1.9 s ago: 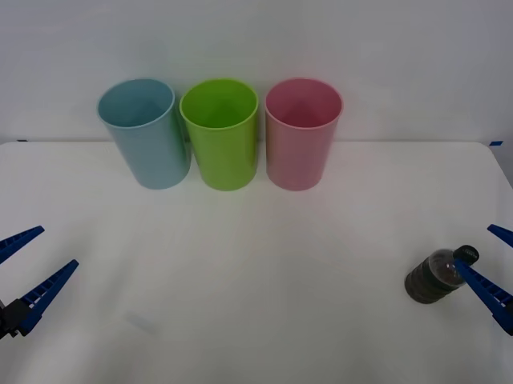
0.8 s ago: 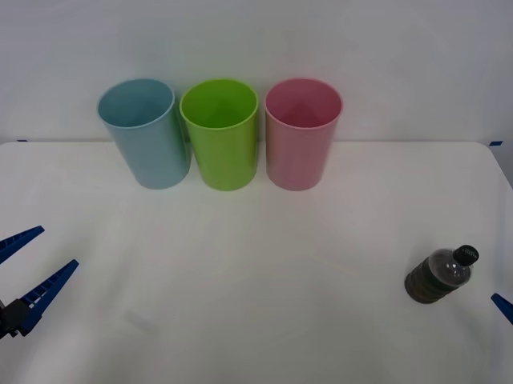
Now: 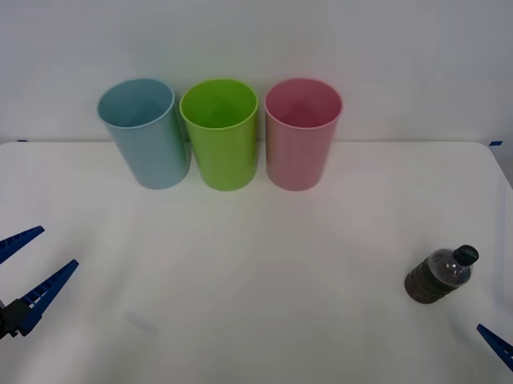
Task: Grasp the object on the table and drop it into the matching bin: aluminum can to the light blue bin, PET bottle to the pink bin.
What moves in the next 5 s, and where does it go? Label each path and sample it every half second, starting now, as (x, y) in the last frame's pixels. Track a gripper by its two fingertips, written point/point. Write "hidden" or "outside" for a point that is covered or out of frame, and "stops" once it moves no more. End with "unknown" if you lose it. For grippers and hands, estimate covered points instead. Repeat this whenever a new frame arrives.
PET bottle with black cap: (440, 275) (440, 275) (440, 275) (440, 275) (440, 275) (440, 275) (439, 274) (440, 269) (445, 243) (442, 203) (427, 141)
robot's right gripper: (485, 326)/outside (458, 316)/(492, 290) (436, 297)/(473, 275) (417, 281)/(455, 262) (406, 272)/(445, 254) (407, 271)/(443, 253) (421, 264)/(431, 259) (422, 261)/(431, 256) (421, 236)/(431, 229) (418, 199)/(426, 192) (406, 137)/(414, 132)

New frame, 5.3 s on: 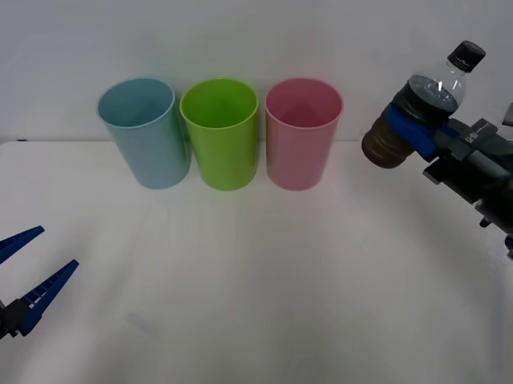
PET bottle with black cap: (419, 109) (373, 70) (333, 47) (322, 39) (308, 76) (293, 125) (300, 134) (300, 135) (301, 138) hidden hidden
robot's right gripper: (390, 102)/(399, 99) (350, 64)/(360, 62) (314, 39)/(324, 39) (302, 30)/(313, 29) (295, 31)/(320, 29) (287, 36)/(330, 32) (312, 64)/(355, 53) (352, 116)/(392, 98) (404, 193)/(440, 167) (444, 264)/(482, 232) (465, 313)/(504, 275)

